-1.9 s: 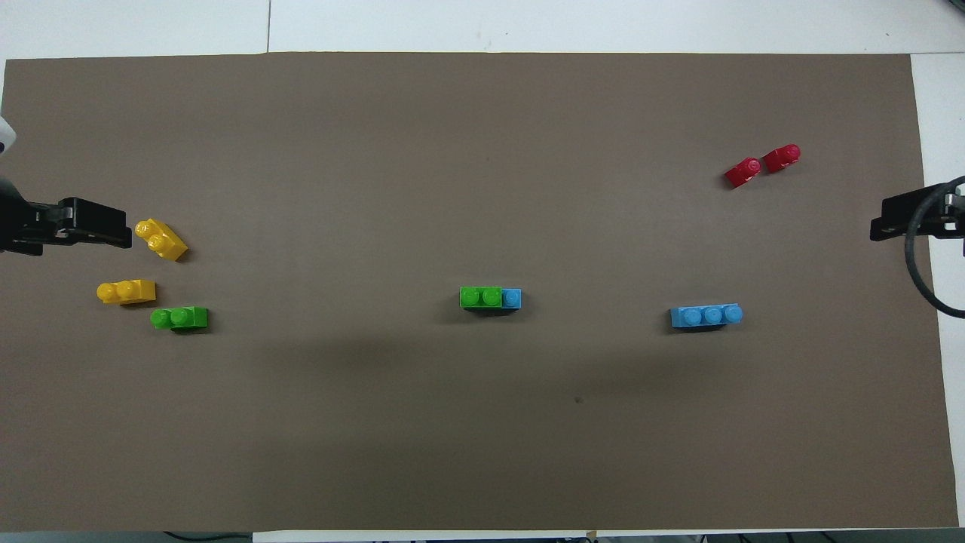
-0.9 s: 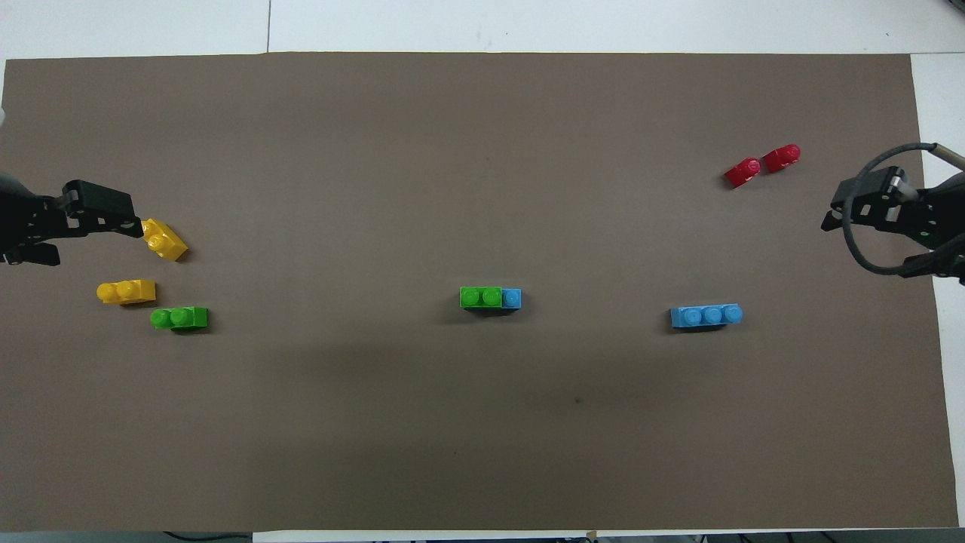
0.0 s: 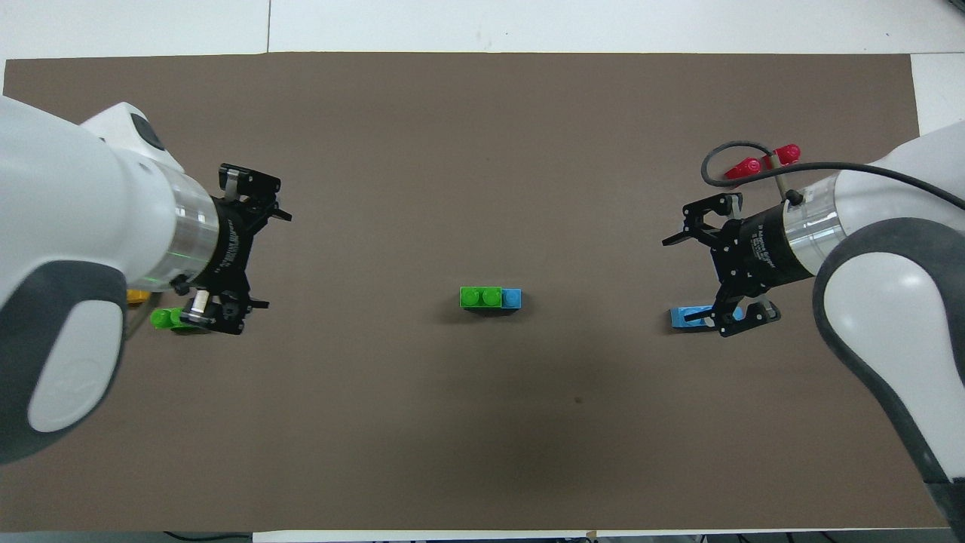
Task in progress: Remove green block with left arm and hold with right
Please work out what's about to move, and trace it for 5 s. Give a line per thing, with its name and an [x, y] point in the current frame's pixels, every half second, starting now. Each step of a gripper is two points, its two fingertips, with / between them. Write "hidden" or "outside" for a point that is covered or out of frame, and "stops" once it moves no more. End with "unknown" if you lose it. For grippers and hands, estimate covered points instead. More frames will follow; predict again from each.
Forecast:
robot's left gripper: [283, 218]/[263, 298] [383, 268]/[384, 344] [442, 297]/[449, 365] [460, 290]/[471, 353] [466, 281]/[477, 341] [463, 277]/[475, 334] [463, 274]/[475, 328] [463, 273]/[476, 327] [463, 273]/[476, 327] [464, 282]/[471, 314] [466, 285]/[470, 305]
robot's right gripper: [684, 314]/[664, 246] [615, 318]/[602, 256] [565, 312]/[556, 253] [545, 309]/[539, 253] [527, 309]/[525, 255] [511, 310]/[510, 257] [512, 312]/[511, 259] [508, 314]/[506, 269] [499, 306]/[498, 286] stops

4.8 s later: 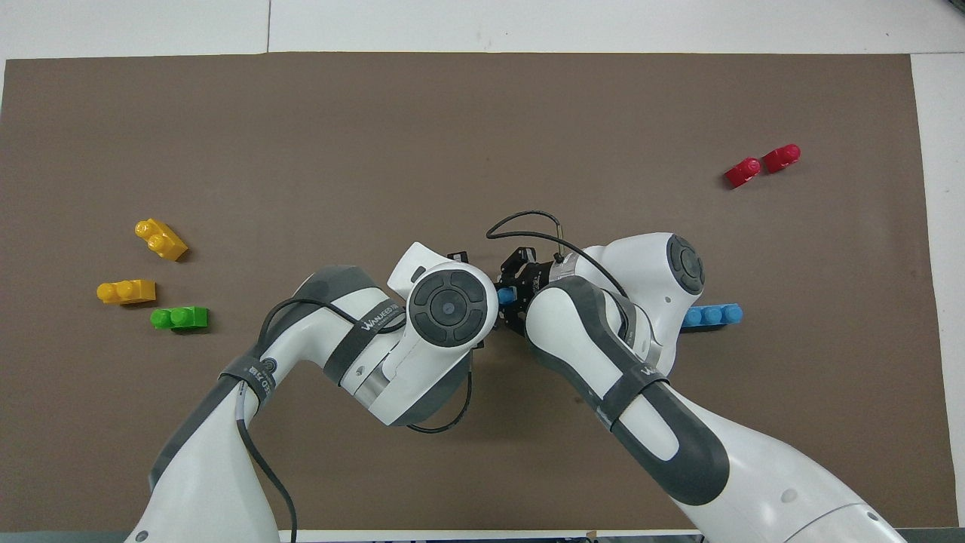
short green block: hidden hidden [389, 273] [310, 262] [251, 254] [240, 254] [235, 253] stops
long blue block: [487, 297] [487, 296] [484, 296] [502, 276] [594, 240] [659, 242] [691, 246] [694, 253] stops
robot's left gripper: [466, 287]/[470, 307] [461, 282]/[465, 303] [376, 259]/[377, 283] [275, 242]/[267, 264] [240, 241]/[229, 260] [236, 237]/[224, 253] [232, 238]/[220, 253] [233, 236]/[219, 252] [236, 220]/[199, 259] [202, 188]/[157, 230] [164, 182]/[99, 211]
robot's right gripper: [494, 307]/[492, 288] [495, 304]/[494, 285] [491, 304]/[490, 284] [532, 269]/[530, 248] [645, 230]/[642, 209] [693, 243]/[689, 223] [695, 256]/[692, 237] [700, 262]/[698, 243] [703, 264]/[700, 236] [733, 260]/[726, 200] [799, 262]/[774, 195]

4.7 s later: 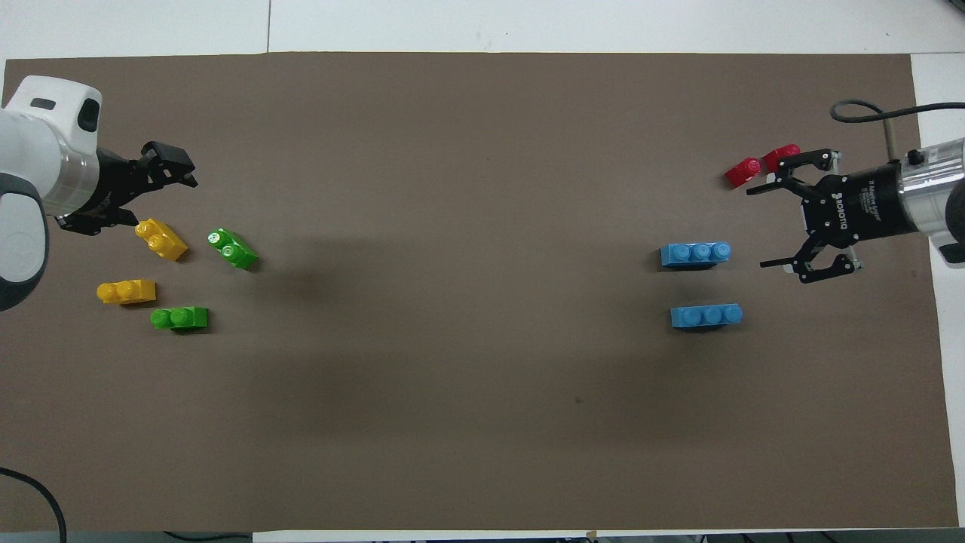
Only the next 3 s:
robot's left gripper: [186, 179]/[131, 215] [145, 193]/[74, 221] [118, 235]/[33, 252] [109, 230]/[27, 246] [95, 232]/[6, 248] stops
robot's right gripper: [764, 261]/[752, 195] [829, 262]/[788, 202] [882, 258]/[808, 239] [894, 255]/[816, 253] stops

